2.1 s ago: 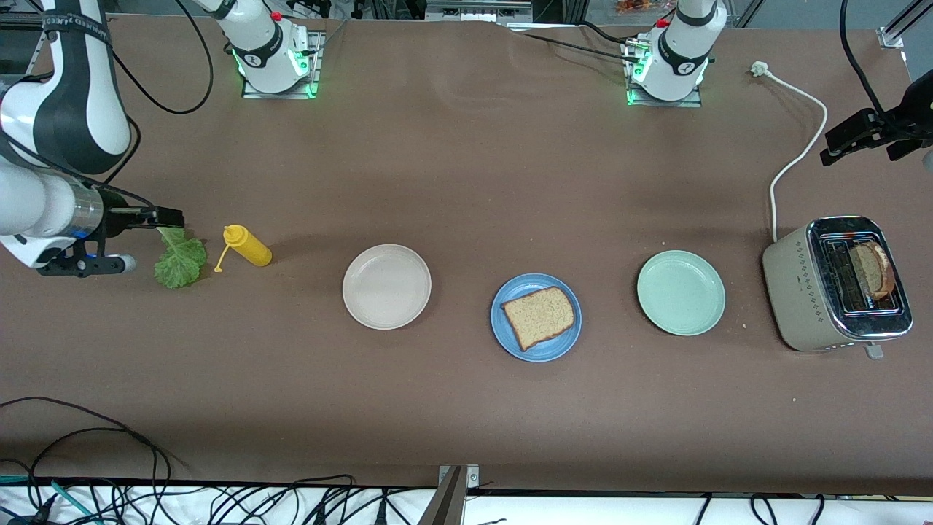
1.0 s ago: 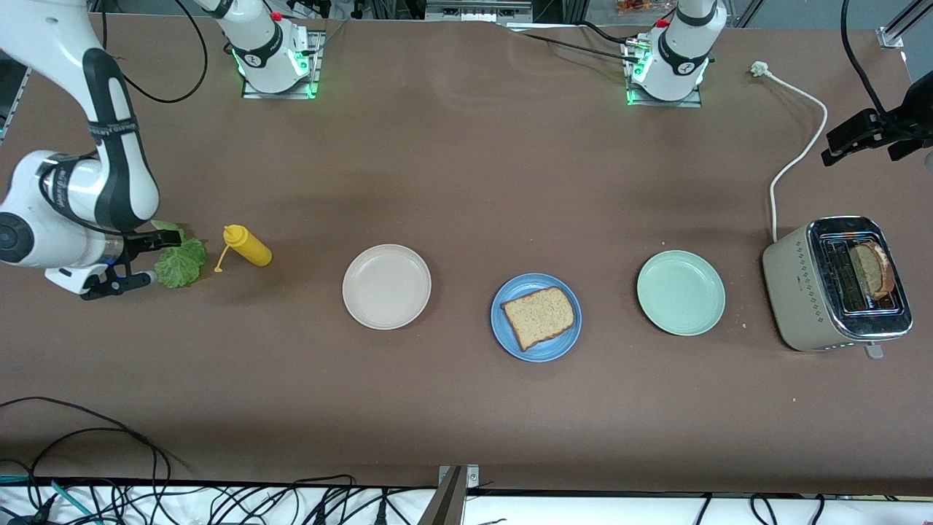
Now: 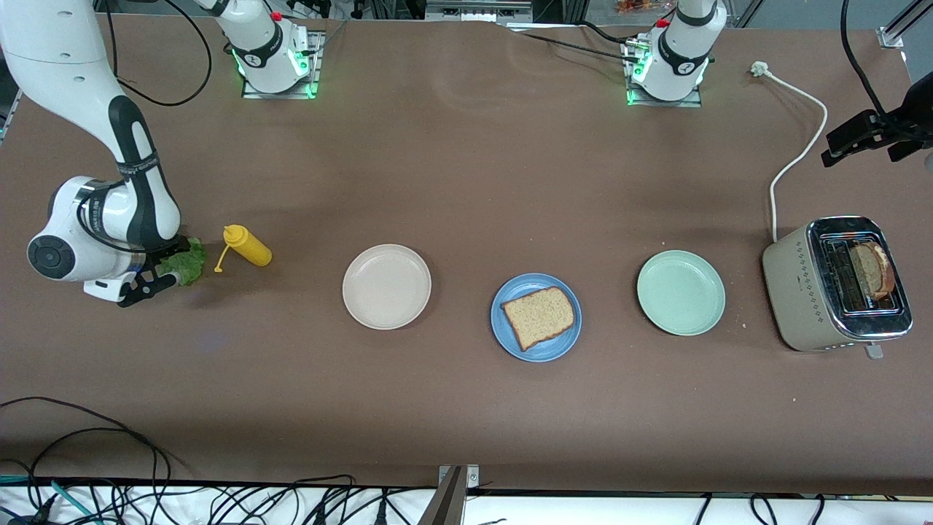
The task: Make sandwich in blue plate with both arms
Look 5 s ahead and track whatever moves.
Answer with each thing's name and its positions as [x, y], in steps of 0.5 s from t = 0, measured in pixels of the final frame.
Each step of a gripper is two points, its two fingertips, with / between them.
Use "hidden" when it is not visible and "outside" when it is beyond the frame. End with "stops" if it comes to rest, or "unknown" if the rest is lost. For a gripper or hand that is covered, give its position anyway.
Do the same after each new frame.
green lettuce leaf: [181, 260] [176, 261] [167, 257] [185, 249] [247, 248] [345, 262] [430, 278] [472, 288] [514, 298] [531, 304] [535, 300]
robot's left gripper: [826, 161]/[888, 156] [810, 155]/[873, 152] [792, 149]/[857, 148] [849, 155]/[913, 146] stops
robot's right gripper: [157, 259]/[183, 247] [166, 254]/[171, 252] [158, 251]/[161, 250] [166, 230]/[169, 229] [242, 231]/[245, 229] [324, 254]/[327, 251] [443, 260]/[446, 257] [516, 273]/[518, 270] [529, 298]/[531, 295] [534, 306]/[536, 304] [533, 308]/[535, 305]

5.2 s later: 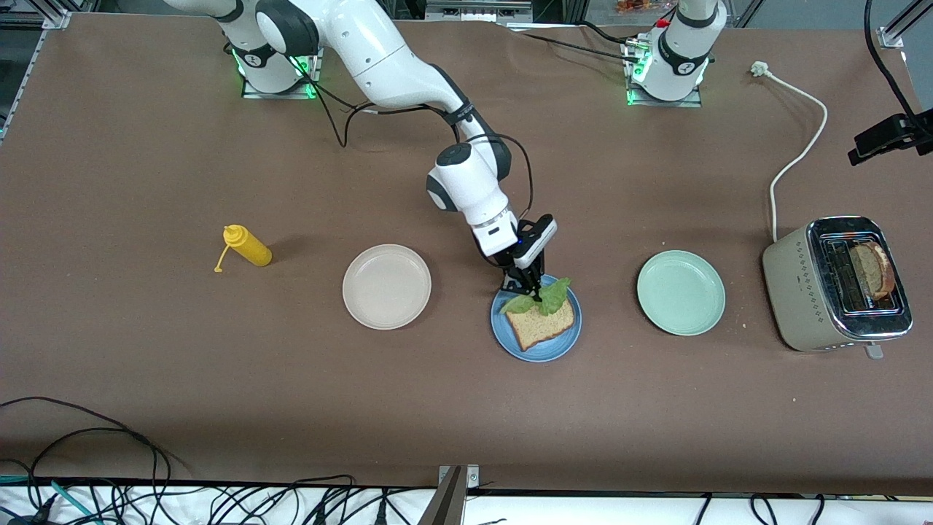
green lettuce leaf: [538, 298] [539, 298] [539, 306] [545, 317] stops
robot's right gripper: [541, 299]/[543, 297] [542, 299]/[544, 297] [537, 306]/[545, 296] [530, 311]/[552, 283] [518, 306]/[543, 275] [408, 261]/[443, 228] [265, 250]/[304, 218] [184, 250]/[219, 216] [170, 251]/[199, 216] [171, 250]/[196, 214] [200, 255]/[220, 219]

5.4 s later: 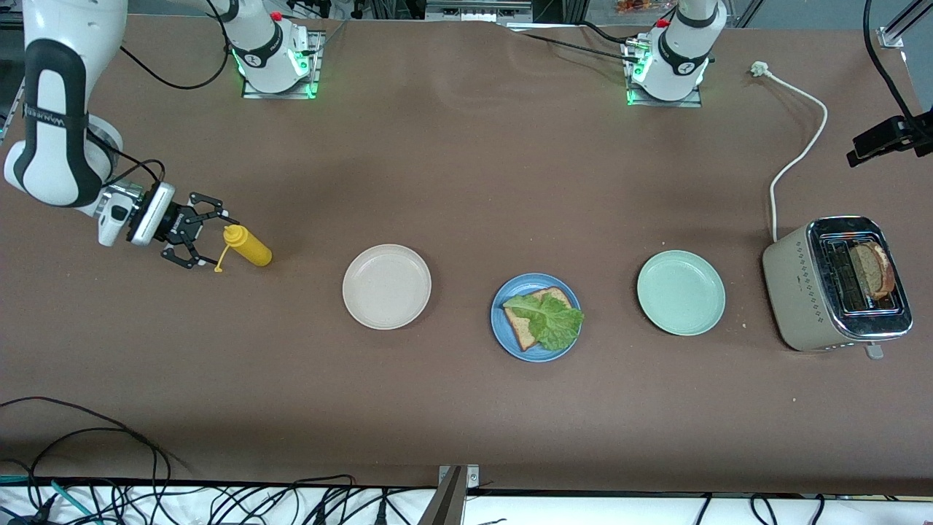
yellow mustard bottle: [246, 245] [249, 248] [250, 250] [251, 251] [247, 257] [244, 278] [304, 284] [363, 278] [390, 281] [417, 285] [433, 287]
robot's right gripper: [220, 262]/[237, 225] [235, 272]/[248, 235] [242, 278]/[255, 240] [248, 276]/[260, 239] [257, 269]/[264, 248] [263, 285]/[266, 275] [321, 294]/[323, 287] [381, 286]/[385, 280] [438, 294]/[442, 290] [434, 301]/[436, 298] [437, 300]/[439, 296]

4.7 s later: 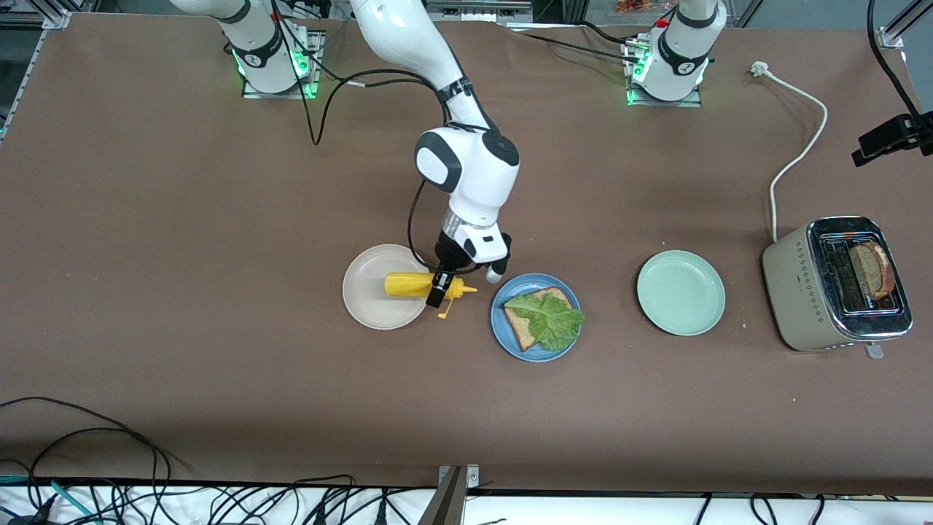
yellow mustard bottle: [426, 286] [436, 288] [444, 288] [447, 285] [404, 264] [336, 236] [274, 236] [239, 245] [248, 245] [255, 251] [260, 257]
robot's right gripper: [432, 302]/[433, 298] [445, 300]/[446, 296] [451, 302]/[451, 299] [455, 301]/[455, 298] [449, 281]/[452, 277] [350, 250]/[355, 245] [275, 249]/[280, 243] [255, 256]/[258, 250] [269, 251]/[270, 245] [276, 250]/[276, 244] [276, 257]/[276, 251]

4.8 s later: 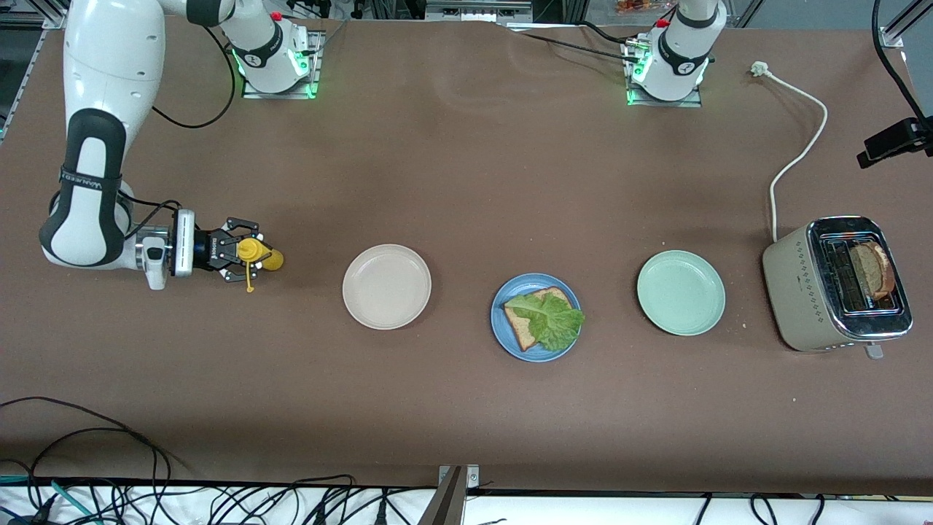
robot's left gripper: [862, 161]/[924, 151] [862, 161]/[924, 151] [862, 161]/[924, 151] [862, 161]/[924, 151] [862, 161]/[924, 151] [862, 161]/[924, 150] [862, 161]/[924, 150] [862, 162]/[924, 151] [861, 163]/[923, 152] [850, 199]/[908, 187] [848, 209]/[908, 197]
robot's right gripper: [277, 254]/[277, 248] [278, 260]/[278, 255] [276, 271]/[276, 245] [261, 276]/[262, 235] [236, 267]/[235, 227] [197, 266]/[192, 223] [186, 243]/[182, 203] [192, 217]/[203, 184] [181, 202]/[214, 176] [171, 194]/[224, 172] [174, 201]/[230, 185]

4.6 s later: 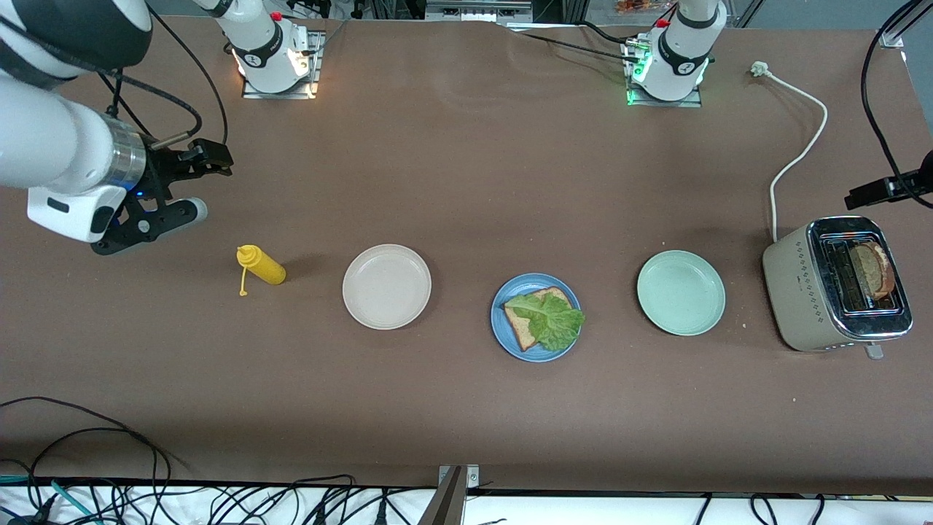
brown toast slice: [870, 271] [871, 271] [871, 271] [872, 271] [873, 271] [873, 271] [881, 272] [886, 272] [876, 265] [861, 257] [812, 257]
robot's left gripper: [849, 203]/[906, 192] [849, 211]/[908, 199] [871, 247]/[928, 240] [877, 262]/[932, 256] [872, 259]/[923, 252] [872, 255]/[912, 250] [890, 254]/[896, 254] [896, 253]/[901, 253] [920, 228]/[925, 228] [903, 221]/[908, 222] [845, 233]/[849, 234]
robot's right gripper: [171, 192]/[226, 171] [174, 201]/[230, 185] [174, 201]/[230, 185] [174, 201]/[230, 185] [174, 201]/[230, 185] [175, 202]/[230, 187] [145, 211]/[201, 204] [135, 195]/[190, 191] [142, 197]/[194, 194] [124, 196]/[179, 194] [111, 209]/[167, 207]

